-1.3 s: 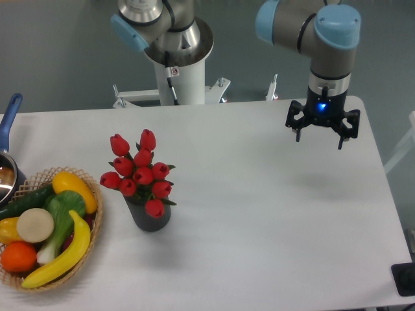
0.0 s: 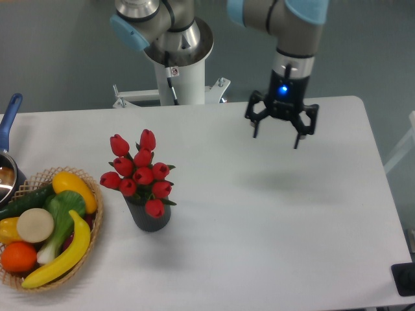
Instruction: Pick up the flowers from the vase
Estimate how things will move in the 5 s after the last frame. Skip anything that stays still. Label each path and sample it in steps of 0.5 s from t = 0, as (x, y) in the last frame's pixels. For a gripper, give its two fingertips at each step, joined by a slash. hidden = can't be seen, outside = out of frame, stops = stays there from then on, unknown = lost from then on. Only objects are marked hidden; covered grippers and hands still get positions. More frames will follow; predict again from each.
red tulip bouquet: (139, 174) (139, 174) (139, 174) (139, 175) (139, 177) (138, 175) (145, 160) (159, 142) (193, 123) (245, 143) (297, 168)
dark gray ribbed vase: (147, 200) (147, 200) (147, 200) (147, 200) (147, 200) (153, 199) (157, 200) stops
gripper: (294, 145)/(257, 136) (245, 149)/(207, 132) (194, 181)/(164, 155) (166, 193)/(141, 163) (147, 185)/(143, 181) (153, 180)/(153, 180) (150, 161)/(150, 161) (156, 144)/(156, 144) (189, 129)/(189, 129) (238, 121)/(238, 121) (302, 164)/(302, 164)

